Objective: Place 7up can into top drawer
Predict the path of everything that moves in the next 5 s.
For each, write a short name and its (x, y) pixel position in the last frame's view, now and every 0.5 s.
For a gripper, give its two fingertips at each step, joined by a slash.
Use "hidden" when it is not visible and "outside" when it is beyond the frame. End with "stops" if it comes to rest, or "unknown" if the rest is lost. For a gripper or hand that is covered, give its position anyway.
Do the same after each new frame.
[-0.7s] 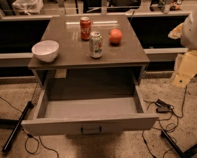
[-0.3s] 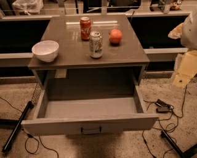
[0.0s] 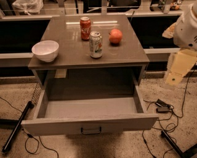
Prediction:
robot gripper: (168, 87)/(163, 35) (128, 71)/(124, 25) (113, 61)/(111, 19) (112, 55)/(110, 14) (110, 48)/(109, 10) (105, 45)/(107, 10) (100, 43)/(105, 11) (97, 45)/(102, 17) (94, 48)/(100, 22) (91, 45)/(96, 29) (91, 44)/(94, 31)

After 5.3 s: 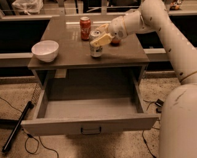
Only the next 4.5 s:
silver 7up can: (96, 44) (99, 50) (100, 63) (103, 72) (103, 77) (105, 87) (104, 93) (103, 96) (103, 96) (101, 96)
robot gripper: (91, 44)/(94, 31) (95, 52)/(95, 37) (96, 67)/(95, 50) (98, 77)/(98, 61) (99, 82)/(100, 65) (100, 91)/(102, 77) (100, 96)/(102, 83) (100, 99)/(101, 86) (98, 98)/(101, 86) (101, 105)/(103, 80)

